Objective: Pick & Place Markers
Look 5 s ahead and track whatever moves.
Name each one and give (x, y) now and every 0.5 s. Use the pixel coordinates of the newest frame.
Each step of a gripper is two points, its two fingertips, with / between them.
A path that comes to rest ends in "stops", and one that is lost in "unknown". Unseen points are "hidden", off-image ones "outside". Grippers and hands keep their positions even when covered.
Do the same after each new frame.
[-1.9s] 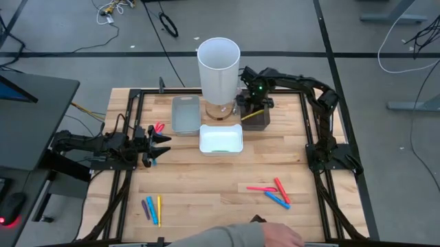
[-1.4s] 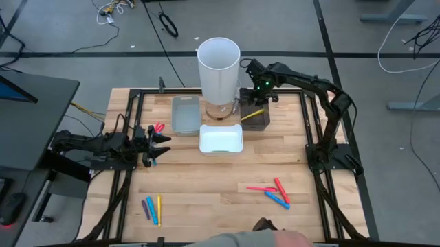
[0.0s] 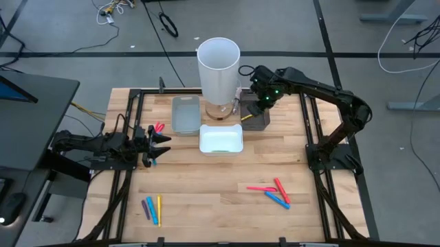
robot's right gripper: (254, 113)/(259, 109) (261, 116)/(263, 110) (261, 131)/(262, 125) (262, 152)/(262, 144) (267, 171)/(266, 163) (261, 181)/(261, 173) (262, 188)/(262, 181) (259, 192)/(259, 184) (257, 198)/(257, 191) (256, 193)/(257, 187) (258, 186)/(260, 180)

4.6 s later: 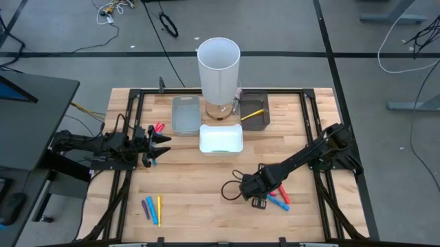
pink pen: (262, 189) (263, 188) (263, 188) (264, 185) (266, 181) (268, 177) (268, 170) (266, 152) (263, 135) (259, 116) (254, 101)
robot's right gripper: (257, 191)/(258, 185) (257, 185)/(259, 180) (257, 187)/(260, 181) (258, 184)/(259, 183) (260, 180)/(260, 180) (263, 173)/(263, 173) (263, 165)/(263, 165) (263, 148)/(263, 148) (262, 128)/(262, 128) (260, 109)/(260, 109) (253, 95)/(253, 95)

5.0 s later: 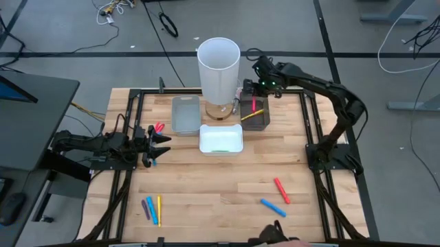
pink pen: (254, 100) (253, 107) (251, 111) (252, 113) (252, 115) (252, 115) (252, 115) hidden (252, 115) stops
robot's right gripper: (253, 95)/(253, 95) (253, 104)/(253, 104) (250, 109)/(250, 109) (250, 111)/(253, 111) (246, 111)/(255, 111) (247, 107)/(257, 106) (246, 118)/(255, 115) (242, 140)/(248, 132) (244, 164)/(247, 154) (252, 183)/(253, 172) (243, 186)/(244, 173)

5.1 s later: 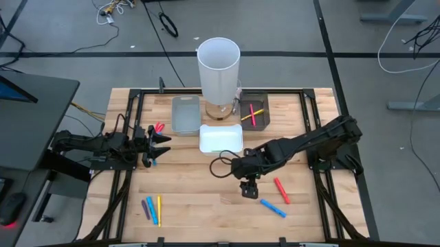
robot's left gripper: (171, 139)/(170, 148) (171, 139)/(170, 148) (171, 139)/(170, 148) (171, 139)/(170, 148) (167, 132)/(168, 140) (163, 133)/(164, 138) (151, 119)/(156, 122) (149, 120)/(159, 126) (147, 119)/(161, 124) (138, 115)/(152, 121) (147, 121)/(159, 129)
robot's right gripper: (240, 186)/(241, 174) (225, 191)/(225, 178) (223, 192)/(222, 178) (215, 193)/(214, 180) (215, 191)/(214, 177) (216, 182)/(214, 169) (214, 171)/(214, 158) (213, 171)/(213, 158) (216, 174)/(215, 161) stops

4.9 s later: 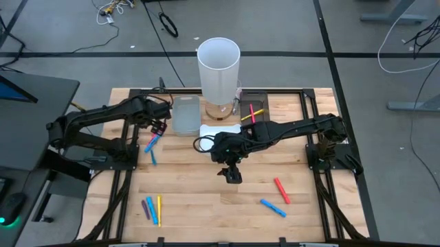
pink pen: (156, 134) (156, 134) (156, 134) (156, 134) (155, 134) (156, 133) (157, 131) (158, 129) (159, 132) (165, 136) (178, 136)
robot's left gripper: (142, 119)/(155, 126) (153, 119)/(164, 127) (157, 126)/(167, 132) (159, 127)/(169, 133) (161, 128)/(169, 133) (164, 130)/(166, 132) (165, 129)/(167, 130) (165, 122)/(167, 124) (168, 124)/(169, 125) (171, 128)/(173, 129) (184, 126)/(185, 128)
robot's right gripper: (218, 175)/(216, 162) (218, 175)/(217, 162) (214, 175)/(214, 162) (213, 175)/(212, 162) (213, 173)/(212, 161) (213, 173)/(212, 161) (213, 173)/(212, 161) (213, 173)/(212, 161) (213, 173)/(212, 160) (211, 172)/(211, 159) (206, 164)/(207, 151)

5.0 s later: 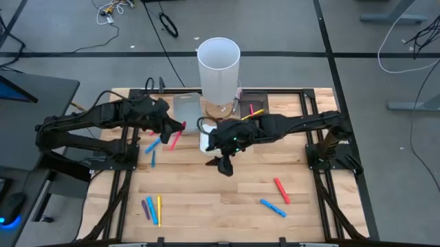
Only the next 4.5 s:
pink pen: (178, 136) (190, 131) (188, 126) (200, 130) (208, 130) (208, 131) (215, 128) (230, 120) (249, 115) (261, 111)
robot's left gripper: (184, 126)/(185, 128) (192, 120)/(192, 122) (188, 115)/(187, 118) (199, 120)/(198, 123) (210, 121)/(210, 124) (211, 121)/(210, 124) (210, 119)/(210, 126) (210, 116)/(210, 130) stops
robot's right gripper: (206, 164)/(207, 151) (210, 147)/(211, 134) (202, 139)/(204, 125) (201, 136)/(203, 122) (201, 136)/(203, 125) (203, 135)/(204, 129) (204, 132)/(204, 131) (222, 124)/(222, 123) (245, 114)/(245, 113) (258, 106)/(259, 105)

